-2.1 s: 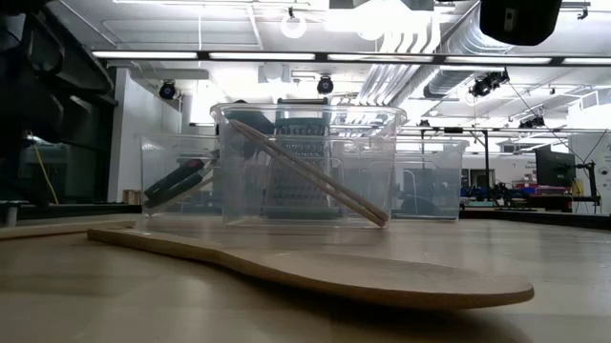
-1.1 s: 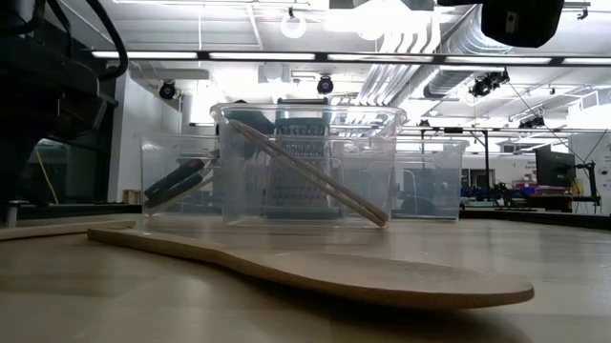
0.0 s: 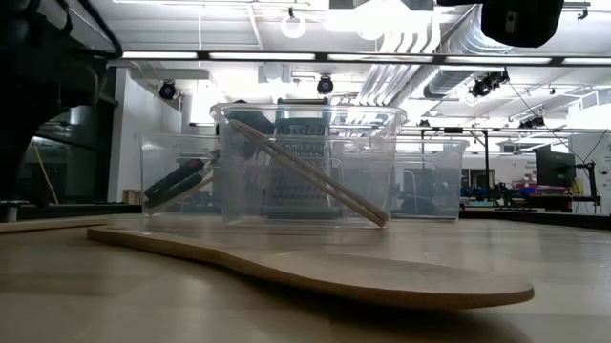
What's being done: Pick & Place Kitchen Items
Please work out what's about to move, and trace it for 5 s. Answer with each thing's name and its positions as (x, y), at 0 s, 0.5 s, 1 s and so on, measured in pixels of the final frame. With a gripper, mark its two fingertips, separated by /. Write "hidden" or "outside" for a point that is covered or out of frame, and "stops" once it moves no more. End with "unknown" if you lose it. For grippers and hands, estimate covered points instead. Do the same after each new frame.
slotted wooden spoon: (27, 227) (27, 227) (27, 227) (30, 228) (41, 197) (57, 117) (112, 57) (224, 27) (314, 2) (319, 2) (324, 2)
robot's left gripper: outside/(2, 181) outside outside outside outside outside outside outside outside outside outside
robot's right gripper: outside/(442, 0) outside outside outside outside outside outside outside outside outside outside

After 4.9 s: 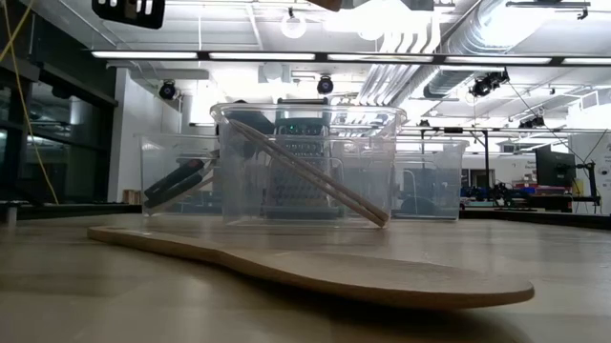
slotted wooden spoon: (320, 2) (341, 2) (278, 31) (301, 2) hidden hidden hidden hidden hidden (363, 3) (323, 15)
robot's right gripper: outside outside (343, 36)/(342, 37) (410, 1)/(411, 4) outside outside outside outside outside outside outside

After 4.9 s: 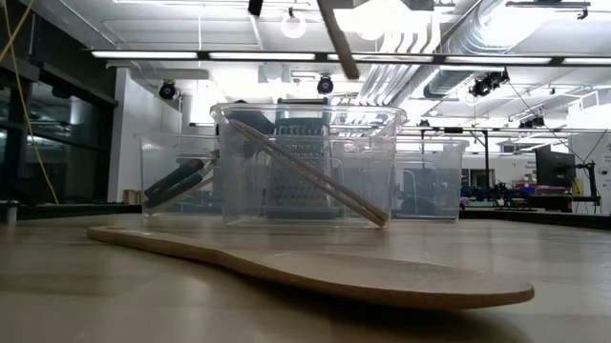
slotted wooden spoon: (327, 10) (309, 36) (305, 67) (309, 99) (321, 130) (326, 139) (323, 147) (315, 154) (310, 158) stops
robot's left gripper: outside (310, 26)/(311, 25) (303, 49)/(303, 48) (305, 79)/(306, 78) (306, 99)/(307, 97) (298, 109)/(312, 96) (285, 99)/(299, 87) (269, 105)/(284, 93) (238, 99)/(252, 89) (220, 36)/(216, 17) (193, 60)/(168, 40)

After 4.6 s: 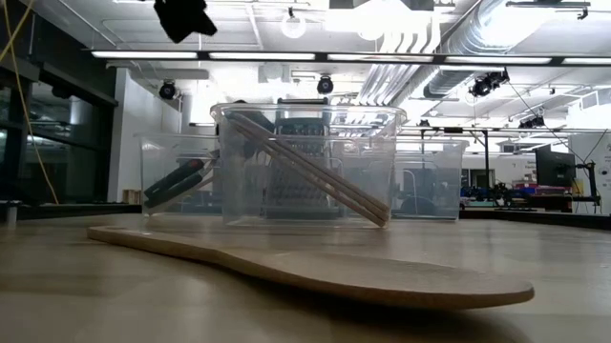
solid wooden spoon: (311, 270) (311, 270) (311, 270) (311, 270) (311, 270) (317, 225) (323, 169) (322, 110) (262, 33) hidden hidden
robot's left gripper: (214, 29)/(205, 8) (191, 69)/(156, 46) (163, 147)/(94, 137) (167, 199)/(101, 204) (152, 234)/(82, 241) (120, 245)/(84, 247) (99, 248)/(72, 249) (129, 160)/(104, 155) (222, 16)/(205, 4) outside outside

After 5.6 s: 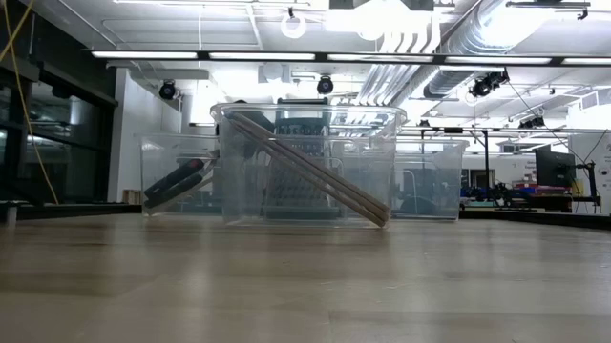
solid wooden spoon: hidden hidden hidden hidden hidden hidden (386, 2) (366, 7) (335, 16) (316, 38) (323, 69)
robot's right gripper: outside outside outside outside outside outside outside outside outside/(339, 5) (307, 26)/(310, 34) (312, 59)/(316, 65)

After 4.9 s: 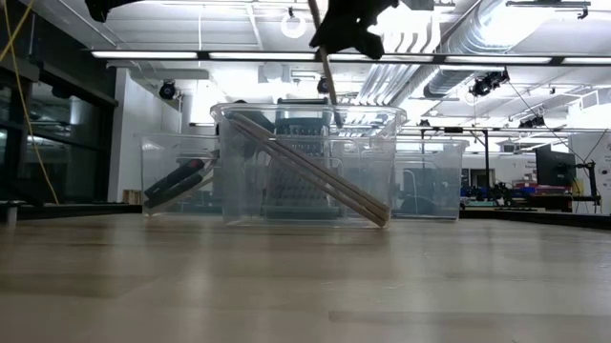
solid wooden spoon: (324, 55) (321, 124) (325, 142) (322, 158) (315, 166) stops
robot's left gripper: outside outside outside outside outside outside (155, 8)/outside (160, 22)/outside (155, 38)/(146, 8) (155, 61)/(145, 31) (158, 78)/(148, 48)
robot's right gripper: (315, 48)/(319, 54) (308, 114)/(312, 118) (313, 143)/(317, 146) (313, 151)/(318, 154) (320, 139)/(328, 146) (343, 92)/(350, 98) (365, 71)/(369, 87) (421, 20)/(416, 42) (466, 29)/(458, 49) (480, 13)/(472, 33) (477, 6)/(468, 26)

